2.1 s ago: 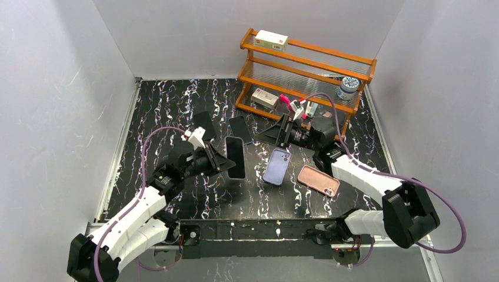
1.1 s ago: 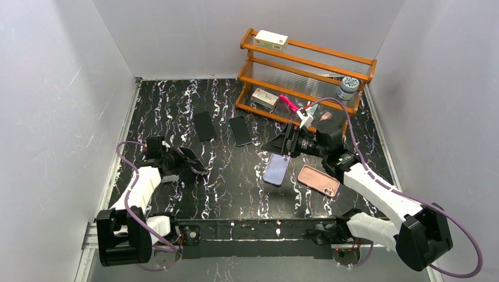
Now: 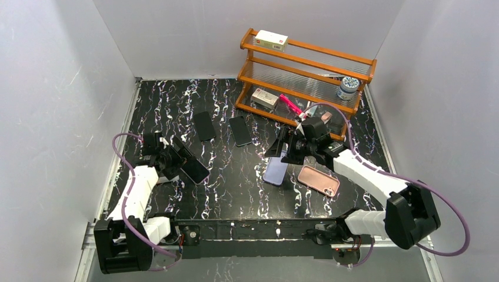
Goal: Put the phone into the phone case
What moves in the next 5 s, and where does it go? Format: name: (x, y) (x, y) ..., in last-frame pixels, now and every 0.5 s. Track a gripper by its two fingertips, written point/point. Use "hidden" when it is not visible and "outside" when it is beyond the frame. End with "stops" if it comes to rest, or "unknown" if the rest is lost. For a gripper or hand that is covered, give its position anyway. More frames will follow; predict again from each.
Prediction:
black phone with teal tint: (240, 130) (240, 130) (240, 130) (240, 130) (240, 130) (240, 130) (240, 130) (249, 142) (259, 154) (271, 160) (278, 166)
robot's left gripper: (184, 170)/(196, 156) (177, 158)/(194, 146) (176, 157)/(192, 145) (176, 156)/(193, 145) (176, 156)/(193, 145) (176, 156)/(193, 145) (176, 156)/(193, 145) (180, 157)/(197, 146) (182, 157)/(198, 147) (183, 157)/(199, 147) (199, 157)/(212, 148)
robot's right gripper: (266, 154)/(281, 160) (247, 143)/(266, 144) (236, 136)/(255, 132) (233, 133)/(251, 129) (234, 132)/(250, 128) (231, 131)/(248, 126) (232, 131)/(248, 127) (244, 149)/(260, 146) (249, 153)/(266, 151) (264, 158)/(281, 161) (270, 162)/(287, 167)

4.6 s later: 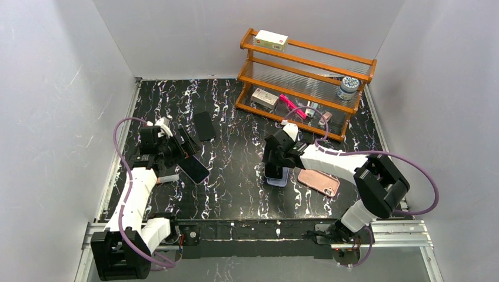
black phone with teal tint: (274, 161) (279, 168) (279, 169) (280, 169) (273, 169) (256, 168) (251, 167) (253, 170) (255, 173) stops
lavender phone case: (279, 169) (279, 169) (279, 169) (280, 170) (273, 170) (257, 169) (251, 169) (253, 170) (255, 173) stops
robot's left gripper: (185, 158)/(201, 148) (205, 158)/(219, 149) (215, 158)/(230, 151) (218, 155)/(231, 149) (222, 160)/(232, 155) (223, 163)/(233, 157) (230, 166)/(238, 162) (240, 170)/(243, 169) (249, 185)/(251, 184) (245, 177)/(249, 175) (248, 173)/(250, 172)
robot's right gripper: (266, 158)/(283, 162) (271, 162)/(288, 168) (269, 161)/(289, 167) (273, 162)/(293, 167) (270, 165)/(287, 168) (252, 171)/(265, 172) (259, 168)/(271, 171) (259, 165)/(268, 169) (259, 168)/(265, 170) (262, 169)/(268, 171) (264, 168)/(269, 170)

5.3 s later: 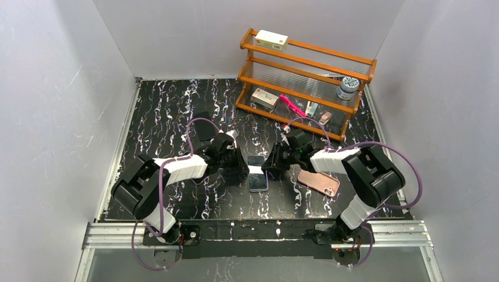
black phone with teal tint: (257, 173) (257, 173) (256, 172) (256, 172) (256, 170) (256, 165) (259, 164) (258, 166) (256, 166) (255, 162) (253, 153)
lavender phone case: (257, 173) (257, 173) (257, 173) (257, 173) (256, 171) (256, 165) (259, 164) (258, 166) (256, 166) (255, 162) (253, 153)
robot's left gripper: (250, 170)/(250, 170) (249, 171)/(250, 171) (249, 172)/(249, 172) (249, 173)/(250, 173) (237, 167)/(249, 161) (237, 155)/(246, 149) (242, 150)/(244, 147) (244, 150)/(245, 146) (247, 149)/(247, 149) (246, 154)/(248, 150) (252, 165)/(253, 163)
robot's right gripper: (261, 167)/(266, 168) (260, 166)/(264, 167) (257, 165)/(261, 167) (257, 166)/(260, 168) (257, 166)/(259, 167) (259, 159)/(260, 160) (262, 157)/(261, 157) (261, 160)/(260, 161) (259, 160)/(259, 161) (259, 157)/(258, 158) (258, 146)/(258, 147)

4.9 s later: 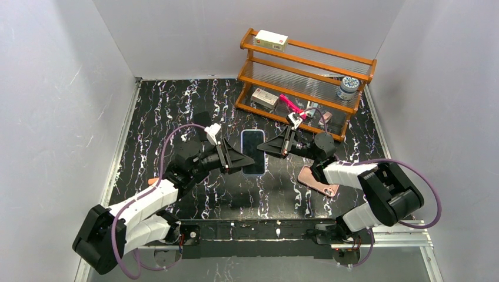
black phone with teal tint: (253, 153) (253, 153) (253, 158) (253, 154) (253, 150) (252, 154) (254, 162) (254, 162) (256, 156) (257, 155) (257, 163)
lavender phone case: (253, 153) (253, 153) (253, 158) (253, 154) (253, 150) (252, 154) (254, 162) (254, 162) (256, 156) (257, 155) (257, 163)
robot's left gripper: (251, 165)/(253, 161) (253, 166)/(254, 165) (252, 158)/(253, 157) (252, 155)/(253, 154) (252, 149)/(252, 149) (251, 153)/(252, 153) (254, 165)/(255, 165) (251, 168)/(254, 166) (249, 170)/(250, 169) (245, 170)/(248, 168) (242, 168)/(250, 165)
robot's right gripper: (258, 146)/(258, 147) (258, 147)/(258, 148) (257, 151)/(257, 152) (260, 158)/(259, 160) (261, 169)/(261, 169) (262, 168)/(262, 171) (259, 163)/(260, 165) (260, 158)/(260, 159) (262, 152)/(262, 152) (262, 152)/(262, 153) (261, 161)/(261, 161)

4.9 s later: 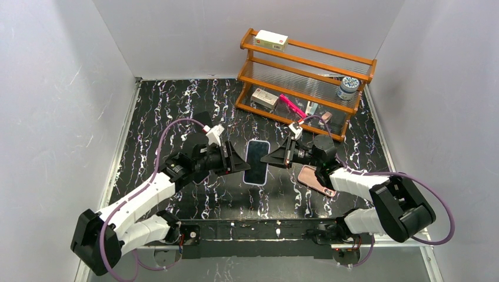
black phone with teal tint: (257, 162) (257, 171) (257, 172) (256, 172) (256, 171) (254, 167) (249, 158) (240, 161) (232, 152) stops
lavender phone case: (257, 162) (257, 171) (257, 172) (256, 172) (256, 171) (254, 167) (249, 158) (240, 161) (232, 152) stops
robot's left gripper: (242, 169)/(249, 166) (244, 153)/(251, 150) (248, 150)/(248, 150) (241, 155)/(246, 153) (244, 154)/(249, 153) (244, 156)/(246, 155) (214, 158)/(233, 152) (197, 160)/(217, 151) (195, 160)/(214, 150) (193, 138)/(212, 129) (194, 135)/(212, 127)
robot's right gripper: (261, 160)/(261, 160) (261, 168)/(261, 168) (261, 169)/(261, 170) (261, 170)/(261, 170) (260, 167)/(260, 168) (259, 167)/(259, 167) (253, 153)/(253, 154) (243, 160)/(244, 161) (235, 148)/(236, 148) (232, 139)/(246, 142) (248, 145)/(263, 145)

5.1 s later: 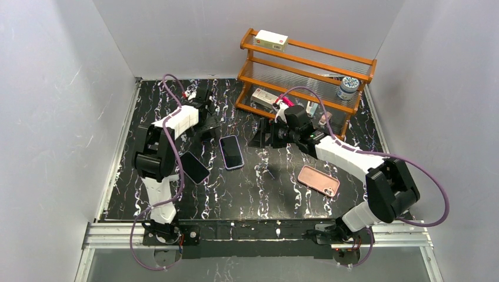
plain black phone: (204, 125) (204, 125) (202, 127) (199, 136) (202, 139) (204, 139) (207, 138) (215, 139) (243, 134) (276, 148) (309, 170)
robot's left gripper: (195, 135)/(213, 127) (197, 130)/(214, 124) (195, 130)/(208, 125) (195, 142)/(208, 136) (200, 143)/(211, 136) (202, 144)/(213, 136) (205, 144)/(215, 135) (202, 148)/(216, 136) (206, 142)/(219, 133) (223, 150)/(238, 144) (216, 152)/(234, 148)
robot's right gripper: (249, 144)/(265, 143) (252, 144)/(268, 144) (253, 144)/(270, 144) (251, 148)/(266, 149) (234, 153)/(243, 155) (216, 145)/(222, 147) (210, 147)/(213, 148) (216, 149)/(217, 150) (243, 142)/(244, 142) (289, 159)/(290, 159) (308, 172)/(309, 172)

